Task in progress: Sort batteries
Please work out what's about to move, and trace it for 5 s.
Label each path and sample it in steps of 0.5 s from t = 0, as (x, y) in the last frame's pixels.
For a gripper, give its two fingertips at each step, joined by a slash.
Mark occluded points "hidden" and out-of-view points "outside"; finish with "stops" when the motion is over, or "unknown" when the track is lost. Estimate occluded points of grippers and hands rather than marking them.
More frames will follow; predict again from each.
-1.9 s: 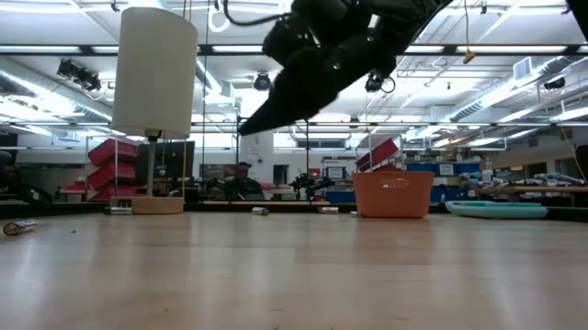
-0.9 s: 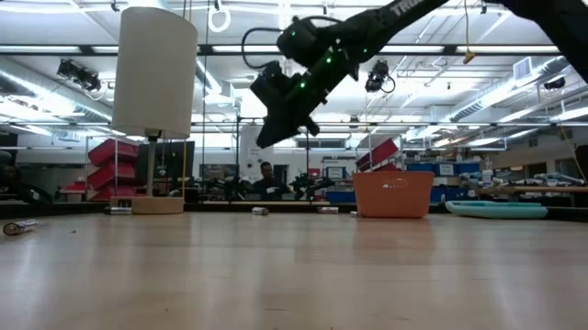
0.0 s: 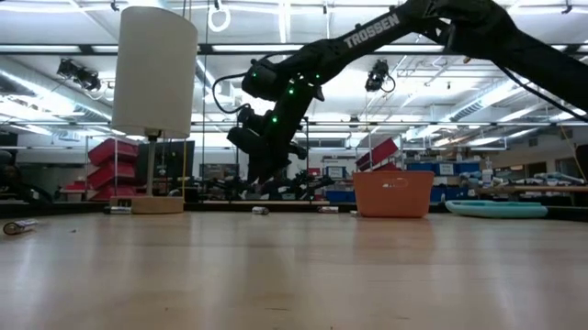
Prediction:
robot's right gripper: (249, 183)/(258, 183) (246, 180)/(257, 184) (239, 147)/(247, 153) (249, 158)/(259, 161) (246, 175)/(255, 178) (260, 188)/(269, 190) (304, 196)/(304, 194) (340, 198)/(338, 195) (286, 191)/(283, 189) (108, 116)/(109, 116) (40, 151)/(51, 150)

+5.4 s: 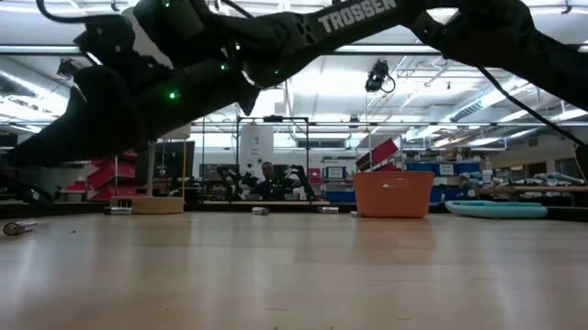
silver and black battery: (20, 226) (20, 226) (20, 226) hidden hidden hidden hidden (7, 218) hidden hidden hidden
robot's right gripper: (6, 152)/(34, 154) (4, 186)/(41, 182) outside/(31, 208) outside/(19, 215) outside/(26, 231) (0, 241)/(24, 234) (10, 231)/(33, 226) (10, 205)/(33, 207) outside/(17, 165) outside outside

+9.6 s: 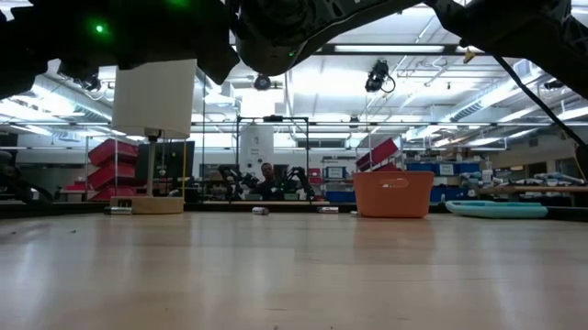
robot's left gripper: outside outside outside outside outside outside outside (101, 20)/(100, 18) (95, 35)/(94, 33) (54, 25)/(46, 21) (52, 3)/outside
robot's right gripper: outside outside (29, 78)/(69, 64) (140, 103)/(156, 86) (193, 91)/(204, 75) (225, 48)/(237, 34) (250, 14)/outside (218, 17)/(232, 8) (58, 7)/(76, 13) (85, 13)/(87, 15) (215, 62)/(215, 62)

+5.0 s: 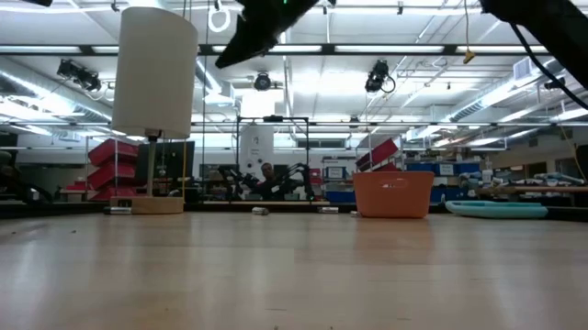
orange plastic basket: (393, 194) (393, 194) (393, 194) (393, 194) (397, 194) (402, 194) (407, 194) (413, 194) (418, 194) stops
small silver battery: (356, 214) (356, 214) (356, 214) (356, 214) (356, 214) (356, 214) (358, 214) (368, 214) (378, 214) (382, 214) (384, 214)
robot's left gripper: (52, 3)/outside (68, 31)/(63, 30) (73, 46)/(69, 46) (72, 46)/(69, 46) (77, 37)/(73, 37) stops
robot's right gripper: (215, 62)/(215, 62) (258, 163)/(258, 163) (259, 169)/(265, 170) (298, 181)/(310, 185) (302, 185)/(304, 184) (348, 199)/(349, 195) (356, 204)/(358, 200) (345, 208)/(357, 203) (354, 225)/(365, 220) (357, 207)/(363, 202) (306, 200)/(310, 196)

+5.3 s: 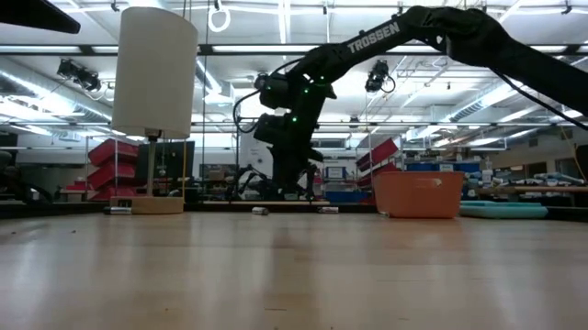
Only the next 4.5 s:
robot's left gripper: (80, 30)/(77, 30) (97, 26)/(95, 26) (135, 30)/(135, 30) (185, 72)/(185, 72) (141, 149)/(141, 149) (113, 179)/(113, 179) (115, 191)/(115, 191) (113, 187)/(113, 187) (92, 202)/(92, 202) (92, 212)/(92, 212)
robot's right gripper: (274, 186)/(281, 187) (260, 182)/(268, 184) (261, 126)/(262, 128) (290, 59)/(290, 59) (303, 74)/(303, 74) (322, 62)/(322, 62) (343, 52)/(343, 52) (342, 48)/(342, 48) (340, 46)/(340, 46) (338, 44)/(338, 44)

